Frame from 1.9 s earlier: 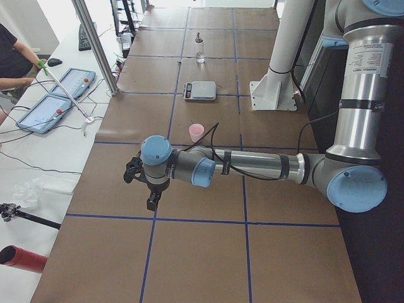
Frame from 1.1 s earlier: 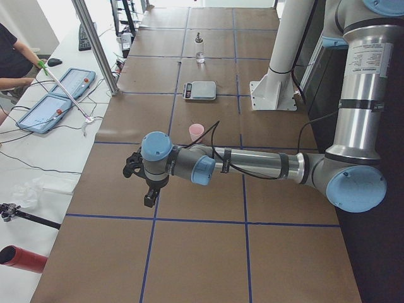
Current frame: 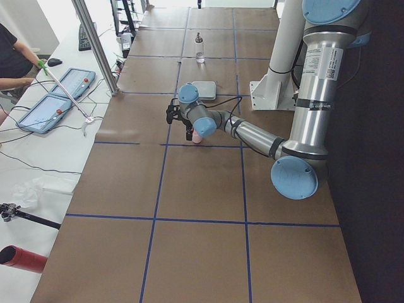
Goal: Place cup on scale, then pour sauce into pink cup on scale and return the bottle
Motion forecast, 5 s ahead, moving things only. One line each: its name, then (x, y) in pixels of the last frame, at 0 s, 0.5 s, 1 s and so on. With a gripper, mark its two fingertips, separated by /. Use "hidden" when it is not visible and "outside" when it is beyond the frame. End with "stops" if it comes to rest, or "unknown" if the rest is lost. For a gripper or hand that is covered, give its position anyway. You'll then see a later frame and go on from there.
pink cup: (196, 133) (196, 133) (196, 133) (194, 123) (191, 113) (192, 92) (197, 82) (201, 83) stops
robot's left gripper: (191, 139)/(192, 123) (193, 142)/(194, 128) (195, 142)/(196, 131) (196, 137)/(196, 136) (195, 123)/(195, 123) (195, 93)/(194, 92) (200, 84)/(200, 84) (203, 85)/(203, 85) (204, 85)/(203, 83) (203, 75)/(202, 67) (187, 68)/(186, 58)
robot's right gripper: (201, 10)/(201, 7) (202, 13)/(201, 10) (202, 14)/(201, 11) (202, 14)/(201, 11) (201, 14)/(201, 11) (200, 16)/(200, 14) (200, 19)/(201, 17) (201, 20)/(201, 18) (201, 20)/(201, 18) (205, 24)/(205, 22) (213, 37)/(212, 34)

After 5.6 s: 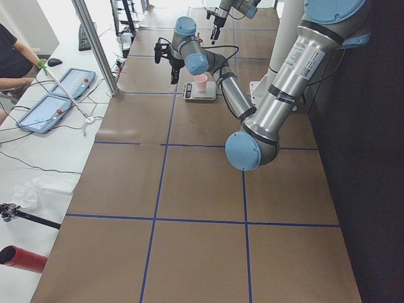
robot's left gripper: (173, 84)/(174, 74) (174, 115)/(176, 105) (171, 137)/(177, 128) (171, 139)/(177, 129) (170, 138)/(176, 128) (170, 137)/(176, 128) (170, 137)/(176, 127) (170, 136)/(176, 126) stops
robot's right gripper: (214, 45)/(213, 41) (215, 52)/(215, 46) (214, 55)/(213, 48) (212, 58)/(211, 53) (209, 56)/(208, 49) (204, 53)/(204, 47) (201, 53)/(201, 46) (199, 53)/(199, 46) (199, 54)/(199, 47) (198, 54)/(198, 48) (197, 51)/(197, 45)

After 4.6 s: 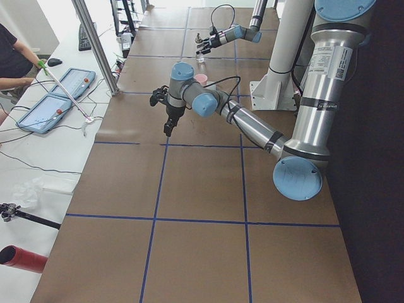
robot's right gripper: (198, 54)/(198, 48) (197, 51)/(197, 45) (198, 50)/(198, 42) (200, 57)/(199, 48) (200, 59)/(199, 49) (204, 60)/(200, 50) (207, 61)/(202, 53) (205, 60)/(200, 52) (205, 58)/(199, 51) stops

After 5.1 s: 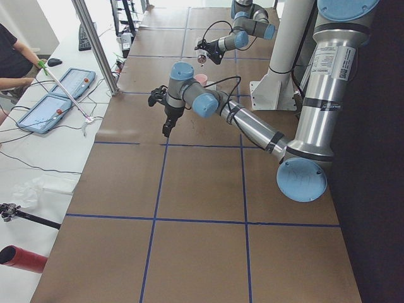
clear glass sauce bottle: (202, 56) (201, 56) (201, 55) (200, 55) (199, 54) (199, 52) (198, 50) (199, 48) stops
robot's right gripper: (203, 55)/(196, 50) (201, 54)/(195, 48) (201, 53)/(195, 48) (201, 53)/(194, 47) (200, 53)/(194, 47) (200, 54)/(195, 46) (200, 59)/(198, 49) (199, 55)/(200, 47) (197, 49)/(199, 43) stops

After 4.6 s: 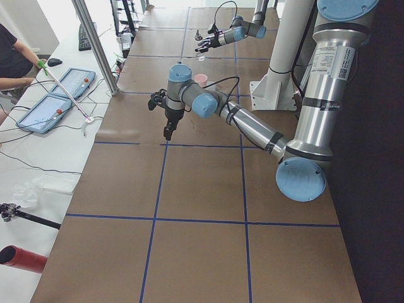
robot's right gripper: (197, 51)/(199, 46) (196, 50)/(199, 45) (197, 50)/(199, 45) (197, 51)/(200, 46) (198, 52)/(201, 47) (198, 52)/(201, 47) (199, 52)/(201, 47) (200, 54)/(204, 47) (207, 55)/(210, 48) (215, 50)/(217, 43) (218, 44)/(218, 37)

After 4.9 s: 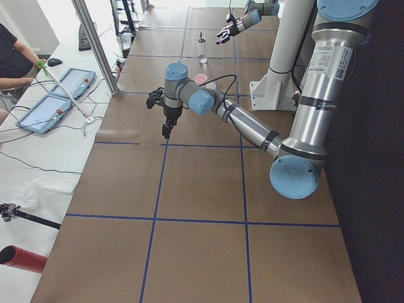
robot's left gripper: (167, 138)/(174, 126) (167, 139)/(174, 126) (166, 140)/(173, 127) (153, 152)/(163, 138) (137, 174)/(150, 158) (149, 196)/(158, 176) (158, 198)/(166, 178) (160, 203)/(168, 182) (161, 204)/(169, 183) (162, 204)/(169, 183) (163, 206)/(170, 185)
robot's right gripper: (217, 44)/(218, 38) (215, 42)/(214, 35) (200, 35)/(199, 28) (189, 23)/(188, 16) (193, 12)/(191, 6) (202, 9)/(199, 4) stops

